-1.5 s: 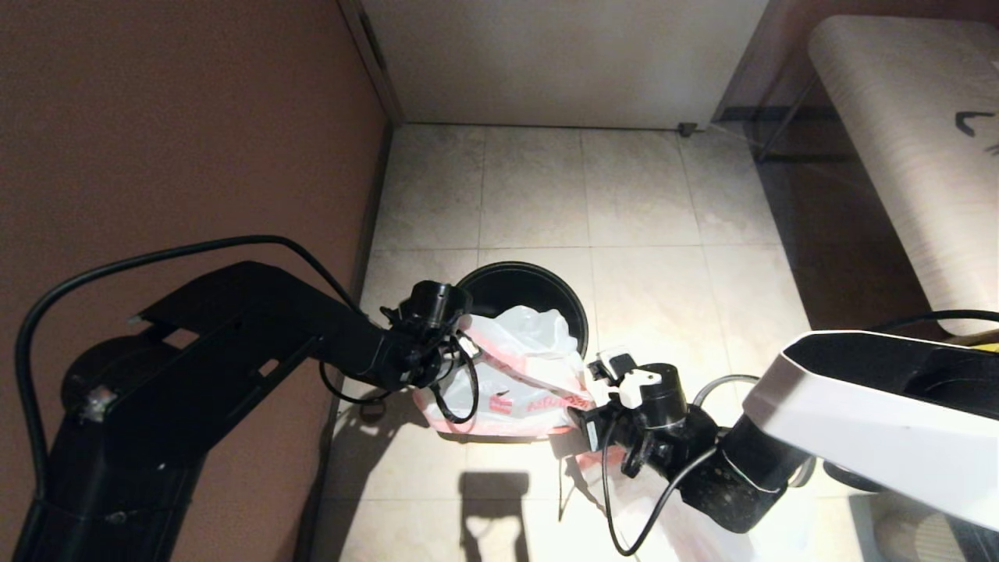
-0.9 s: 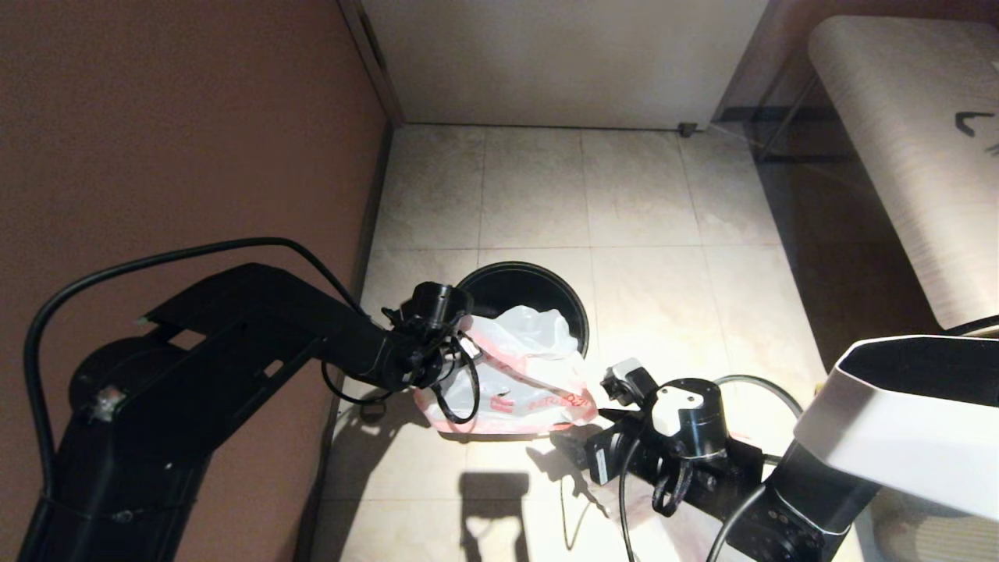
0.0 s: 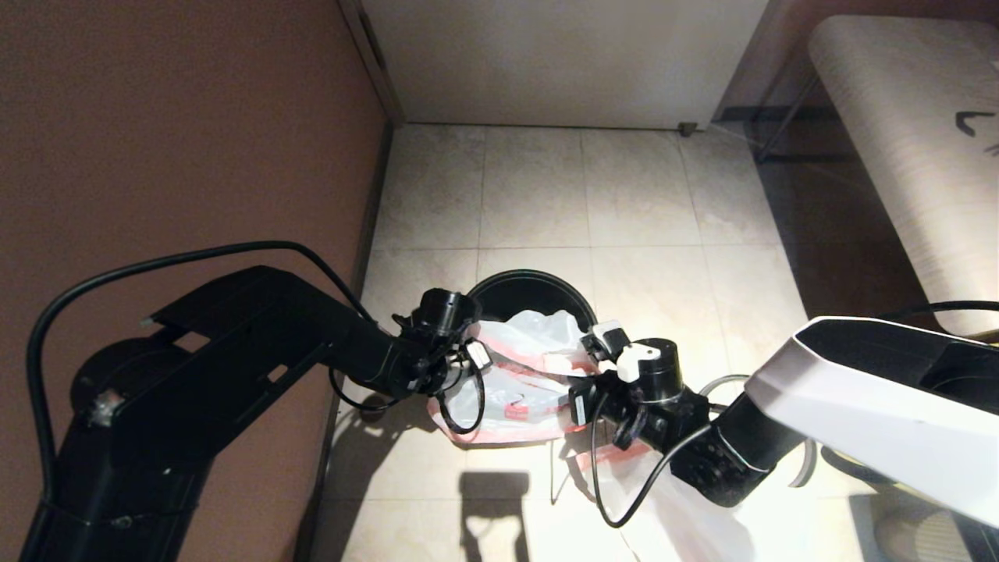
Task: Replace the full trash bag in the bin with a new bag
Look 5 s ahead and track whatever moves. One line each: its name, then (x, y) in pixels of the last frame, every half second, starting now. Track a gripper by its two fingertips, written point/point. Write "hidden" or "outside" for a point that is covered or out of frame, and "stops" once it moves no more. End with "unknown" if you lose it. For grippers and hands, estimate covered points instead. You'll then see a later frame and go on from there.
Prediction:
white trash bag with red trim: (517, 378) (524, 376) (532, 374) (543, 380) (555, 391) (567, 402) (578, 412) (588, 423) (588, 418) (584, 409) (570, 388)
black round trash bin: (528, 342) (528, 344) (529, 347) (535, 357) (544, 372) (554, 387) (563, 398) (573, 407) (574, 405) (573, 399) (566, 384)
robot's left gripper: (465, 366)/(471, 363) (466, 368)/(472, 365) (469, 370)/(476, 367) (480, 381)/(486, 379) (488, 394)/(495, 392) (501, 397)/(508, 397) (507, 403)/(515, 404) (513, 408)/(521, 409) (517, 415)/(524, 416) (512, 388)/(519, 389) (494, 365)/(501, 366)
robot's right gripper: (574, 374)/(575, 374) (602, 344)/(603, 344) (622, 331)/(623, 331) (616, 324)/(617, 324) (623, 312)/(624, 312) (618, 312)/(619, 312) (599, 315)/(600, 314) (580, 323)/(581, 322) (573, 321)/(574, 320) (601, 310)/(602, 310) (645, 298)/(646, 298)

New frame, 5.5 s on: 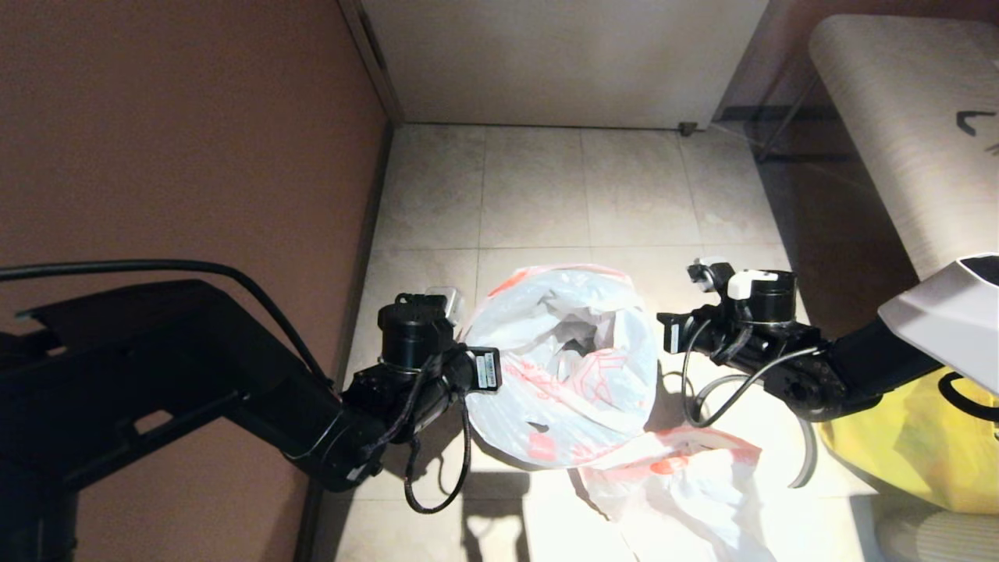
white trash bag with red trim: (559, 367) (549, 361) (539, 370) (537, 373) (536, 376) stops
black round trash bin: (557, 367) (549, 363) (540, 370) (539, 373) (539, 376) stops
robot's left gripper: (486, 347)/(493, 347) (477, 356)/(484, 355) (476, 370)/(483, 369) (464, 381)/(492, 376) (443, 373)/(491, 366) (449, 343)/(479, 336) (466, 328)/(467, 328) (472, 330)/(473, 330) (470, 344)/(471, 344) (456, 352)/(457, 352) (441, 339)/(442, 339)
robot's right gripper: (664, 312)/(665, 312) (707, 318)/(708, 318) (744, 346)/(746, 346) (761, 343)/(762, 343) (765, 355)/(766, 355) (763, 362)/(764, 361) (756, 365)/(758, 365) (755, 360)/(756, 360) (753, 365)/(754, 365) (756, 363)/(758, 363) (765, 405)/(766, 405)

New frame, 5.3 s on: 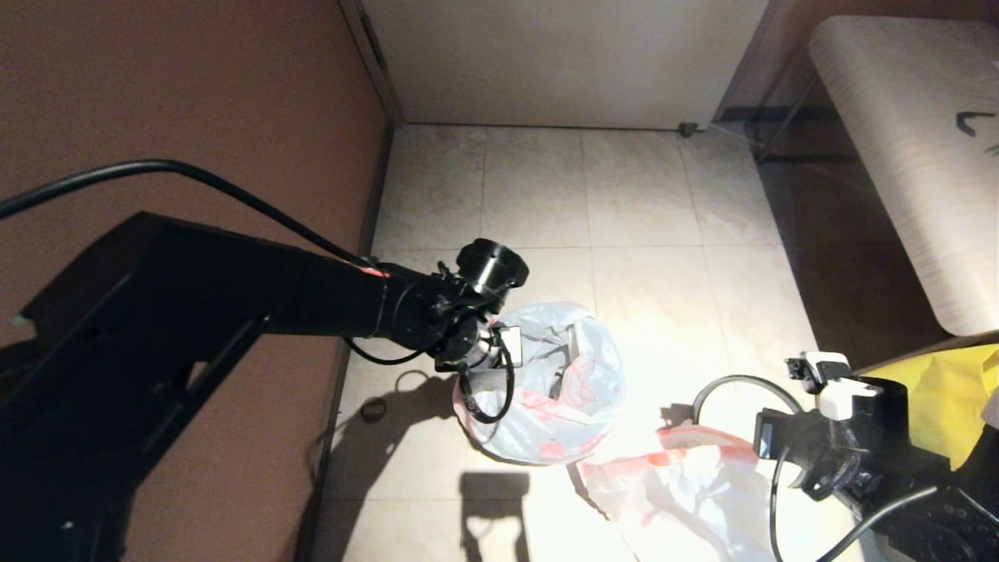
robot's left gripper: (490, 357)/(491, 357) (553, 379)/(554, 379) (552, 385)/(553, 385) (547, 368)/(548, 368) (516, 324)/(517, 324) (460, 256)/(461, 256) (471, 245)/(472, 245) stops
robot's right gripper: (773, 412)/(775, 412) (787, 401)/(788, 401) (806, 395)/(807, 396) (815, 405)/(816, 405) (806, 413)/(808, 413) (824, 401)/(825, 401) (820, 409)/(821, 409) (805, 410)/(830, 410) (786, 421)/(825, 423) (785, 432)/(820, 434) (800, 434)/(802, 434)

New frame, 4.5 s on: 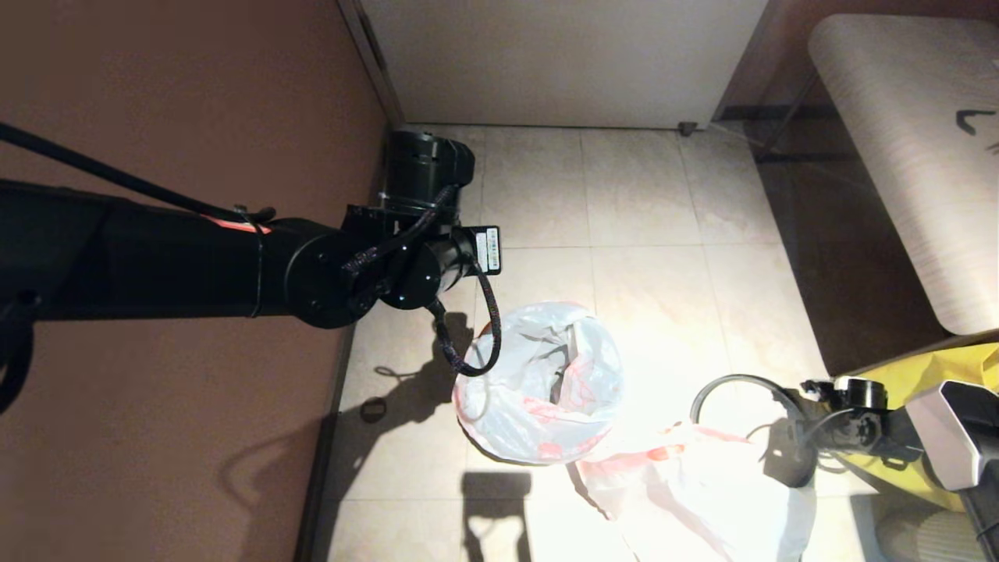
gray bin rim ring: (754, 436) (753, 441) (752, 446) (795, 393) (820, 313) (741, 271) (661, 290) (593, 273) (556, 274) (531, 296) (504, 318)
full white trash bag: (699, 500) (693, 504) (688, 508) (677, 520) (681, 520) (680, 520) (677, 520) (672, 520) stops
robot's left gripper: (467, 244)/(468, 244) (466, 244)/(468, 244) (463, 230)/(464, 230) (466, 226)/(467, 226) (488, 235)/(490, 235) (498, 248)/(500, 248) (470, 241)/(471, 240) (477, 229)/(478, 227) (462, 221)/(456, 185) (471, 218)/(455, 157) (488, 229)/(477, 162)
robot's right gripper: (784, 431)/(821, 433) (800, 435)/(802, 435) (813, 448)/(814, 448) (875, 393)/(878, 393) (935, 307)/(939, 307) (808, 290)/(810, 291) (698, 317)/(699, 318) (617, 305)/(618, 306) (582, 312)/(584, 313) (554, 334)/(555, 334) (528, 352)/(529, 353)

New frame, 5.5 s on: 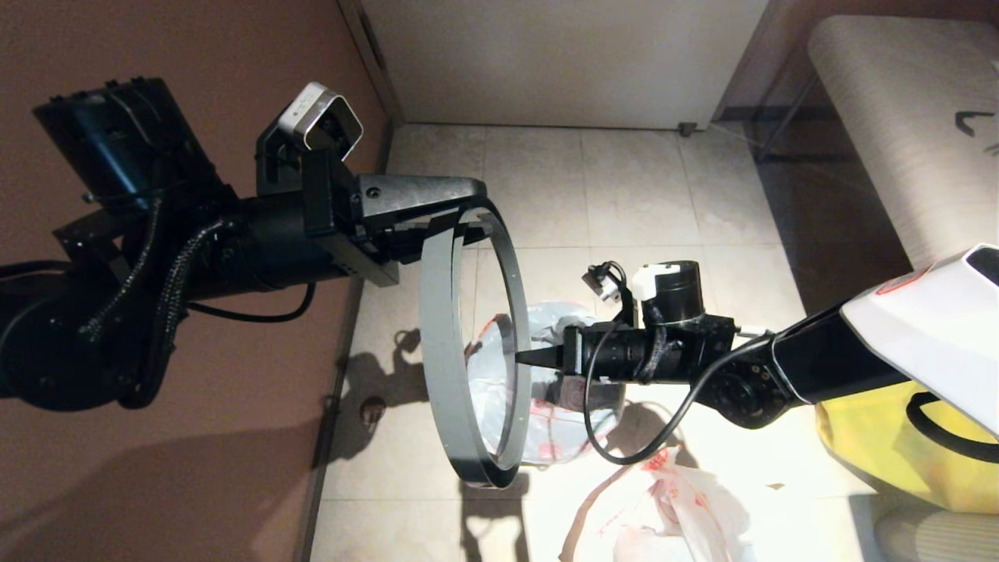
gray bin rim ring: (476, 342) (473, 318) (470, 293) (474, 279) (478, 264) (488, 263) (499, 269) (511, 317) (522, 365) (531, 395) (538, 390)
robot's left gripper: (489, 221)/(484, 188) (485, 204)/(483, 196) (471, 190)/(469, 181) (481, 197)/(480, 189) (491, 201)/(491, 194) (508, 174)/(510, 166) (532, 182)/(538, 174) (530, 262)/(537, 258) (583, 331)/(590, 328) (591, 374)/(599, 374) (599, 368)/(606, 369)
robot's right gripper: (523, 355)/(525, 356) (527, 343)/(537, 346) (534, 343)/(563, 353) (588, 314)/(613, 329) (606, 277)/(624, 300) (644, 293)/(663, 302) (666, 276)/(667, 276) (666, 247)/(667, 247) (733, 253)/(735, 254) (820, 323)/(821, 324) (858, 334)/(860, 335)

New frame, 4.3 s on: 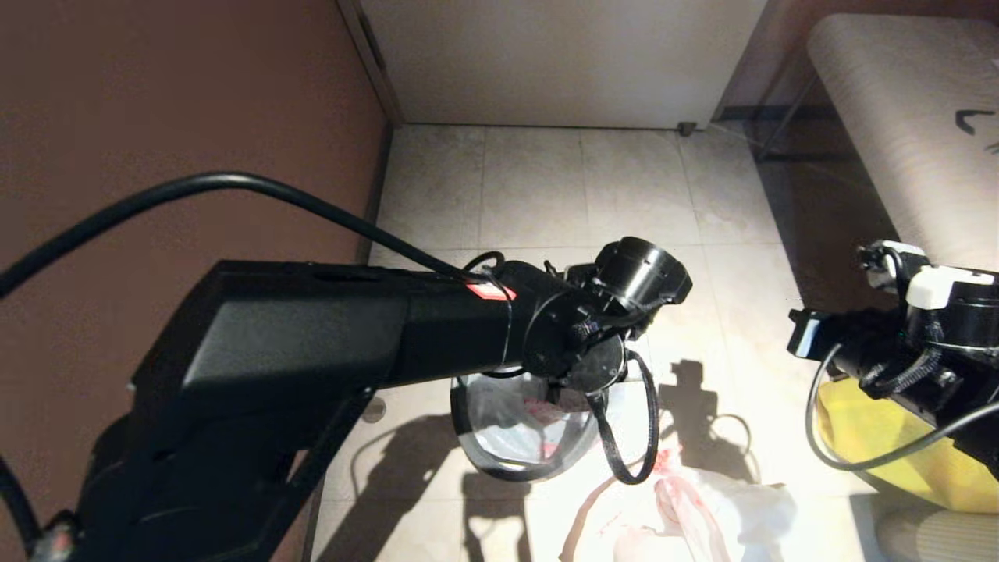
gray bin rim ring: (529, 397) (536, 392) (543, 387) (549, 382) stops
robot's left gripper: (598, 362)/(606, 361) (598, 375)/(605, 376) (599, 366)/(606, 367) (622, 393)/(629, 395) (618, 403)/(624, 405) (627, 394)/(633, 397) (615, 394)/(621, 396) (603, 389)/(634, 401) (591, 378)/(645, 393) (526, 342)/(552, 344) (465, 361)/(466, 361)
robot's right gripper: (797, 311)/(798, 311) (851, 329)/(853, 330) (869, 333)/(871, 334) (874, 334)/(876, 335) (871, 338)/(873, 338) (868, 340)/(870, 340) (866, 341)/(868, 341) (867, 341)/(869, 341) (866, 342)/(867, 343) (791, 351)/(793, 352) (681, 358)/(683, 358)

